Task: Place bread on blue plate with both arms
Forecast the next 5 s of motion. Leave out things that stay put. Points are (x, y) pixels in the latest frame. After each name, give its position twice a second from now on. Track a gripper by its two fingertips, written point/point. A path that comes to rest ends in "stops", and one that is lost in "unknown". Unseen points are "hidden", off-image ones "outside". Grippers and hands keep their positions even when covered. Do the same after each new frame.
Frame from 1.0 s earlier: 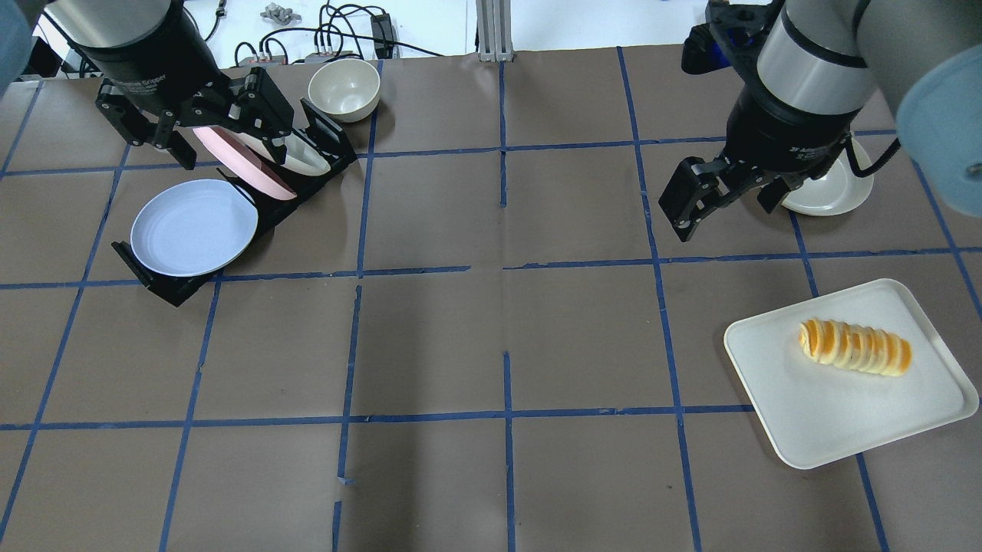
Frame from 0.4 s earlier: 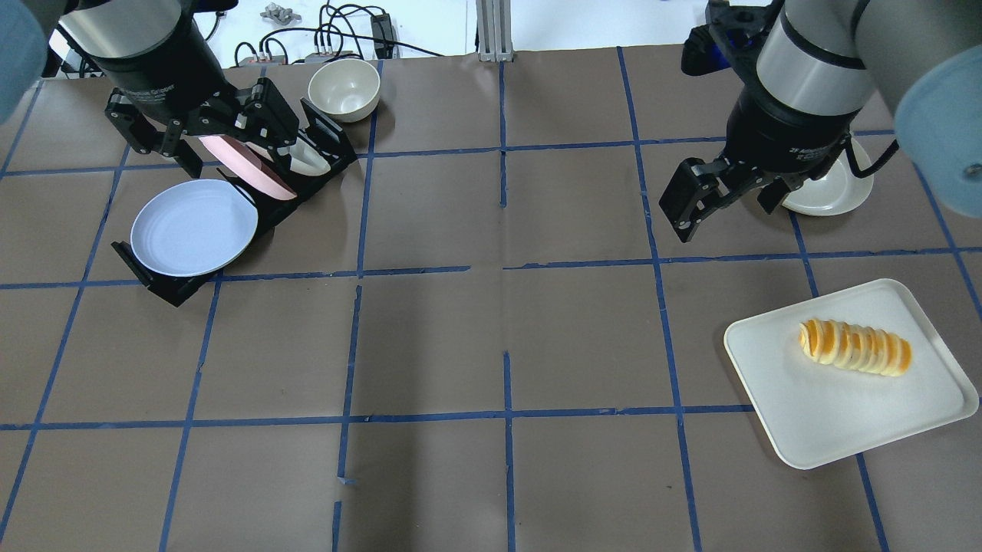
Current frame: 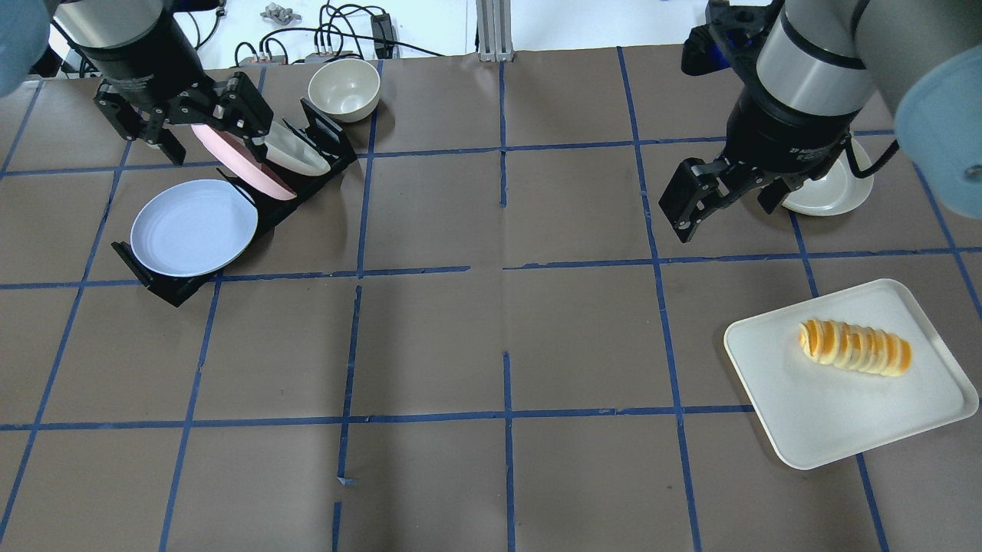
blue plate: (193, 227) (193, 227) (193, 227) (193, 227) (195, 228) (192, 229) (187, 229) (182, 227) (163, 225) (151, 226) (264, 205)
ridged bread roll: (855, 347) (855, 347) (855, 347) (855, 347) (855, 347) (855, 347) (853, 349) (848, 358) (850, 364) (876, 355) (891, 325)
robot's left gripper: (186, 160)/(261, 157) (87, 151)/(151, 149) (55, 161)/(106, 158) (126, 203)/(164, 196) (154, 223)/(182, 216) (163, 220)/(169, 219) (151, 215)/(156, 214) (143, 211)/(147, 210) (122, 206)/(126, 205) (101, 205)/(105, 204) (201, 191)/(206, 189)
robot's right gripper: (683, 233)/(761, 208) (680, 233)/(757, 209) (683, 231)/(761, 207) (699, 228)/(776, 207) (740, 251)/(802, 219) (834, 285)/(871, 246) (843, 321)/(873, 286) (827, 357)/(859, 323) (825, 367)/(849, 344) (861, 348)/(865, 345) (876, 313)/(881, 311)

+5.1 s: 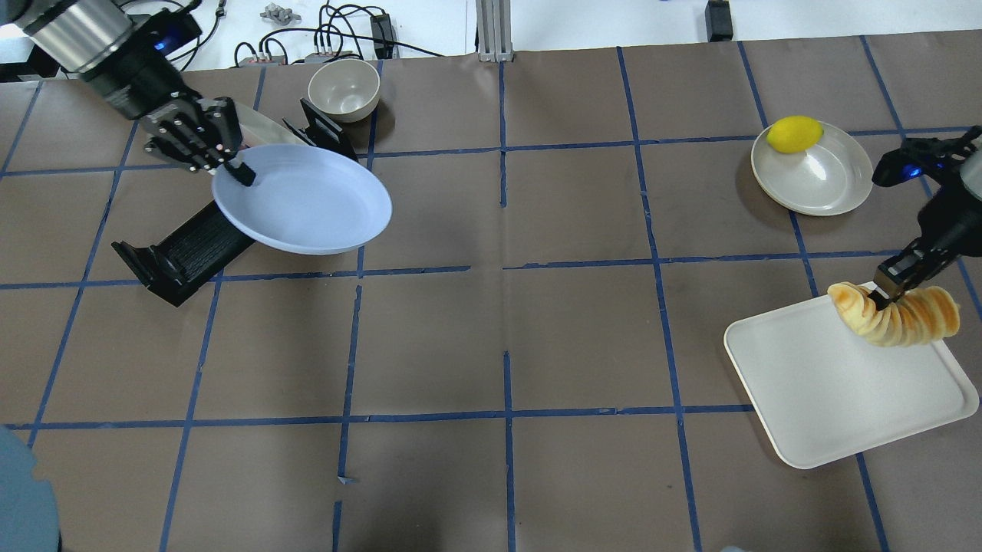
blue plate: (302, 198) (421, 210) (492, 228) (501, 249) (512, 249) stops
ridged bread roll: (895, 316) (875, 312) (846, 312) (723, 288) (627, 252) (560, 225) (531, 226) stops
robot's left gripper: (244, 184)/(249, 182) (370, 199)/(375, 197) (439, 218)/(444, 216) (445, 236)/(452, 233) (419, 230)/(449, 219) (318, 204)/(375, 188) (234, 180)/(306, 172) (216, 171)/(293, 164) (189, 165)/(268, 157) (191, 174)/(270, 166) (191, 178)/(270, 170)
robot's right gripper: (874, 305)/(879, 303) (852, 298)/(857, 296) (825, 298)/(830, 296) (705, 275)/(709, 274) (613, 243)/(618, 242) (542, 208)/(546, 206) (514, 199)/(530, 195) (514, 192)/(563, 177) (632, 168)/(688, 150) (702, 212)/(769, 190) (699, 222)/(769, 199)

